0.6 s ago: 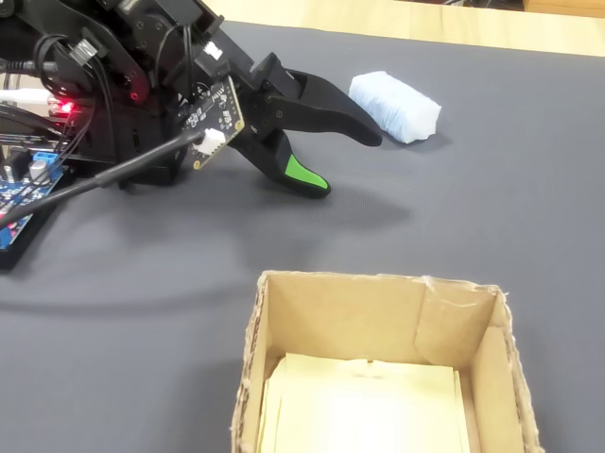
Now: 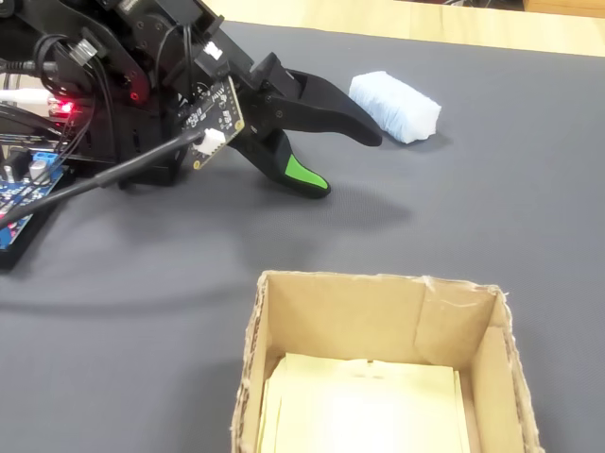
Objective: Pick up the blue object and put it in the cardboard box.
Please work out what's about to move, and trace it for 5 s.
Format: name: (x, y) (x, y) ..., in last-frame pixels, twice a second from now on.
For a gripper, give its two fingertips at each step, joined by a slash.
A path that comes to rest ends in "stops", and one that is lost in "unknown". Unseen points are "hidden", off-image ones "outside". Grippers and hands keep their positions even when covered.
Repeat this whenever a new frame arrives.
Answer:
light blue soft roll: (394, 107) (394, 107) (394, 107) (394, 107) (394, 107) (394, 107) (392, 107) (402, 101) (427, 90) (408, 116) (398, 174)
black gripper with green pads: (328, 191)/(380, 141) (328, 191)/(380, 141) (328, 191)/(380, 141) (332, 173)/(380, 115) (324, 140)/(360, 79) (355, 93)/(394, 37) (376, 129)/(415, 82) (393, 133)/(432, 92) (413, 119)/(456, 72) (380, 146)/(428, 111) (346, 197)/(396, 189)

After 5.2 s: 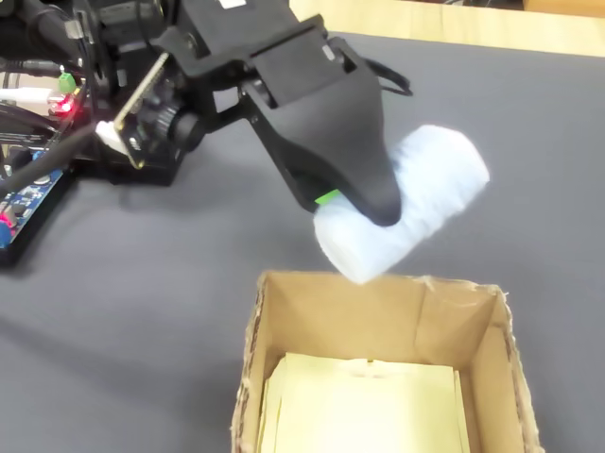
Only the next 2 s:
light blue soft roll: (402, 202) (375, 314) (348, 426) (343, 448) (343, 448)
black gripper with green pads: (340, 219)/(390, 222) (391, 189)/(436, 158) (442, 159)/(481, 94) (403, 165)/(447, 103) (342, 180)/(392, 130)

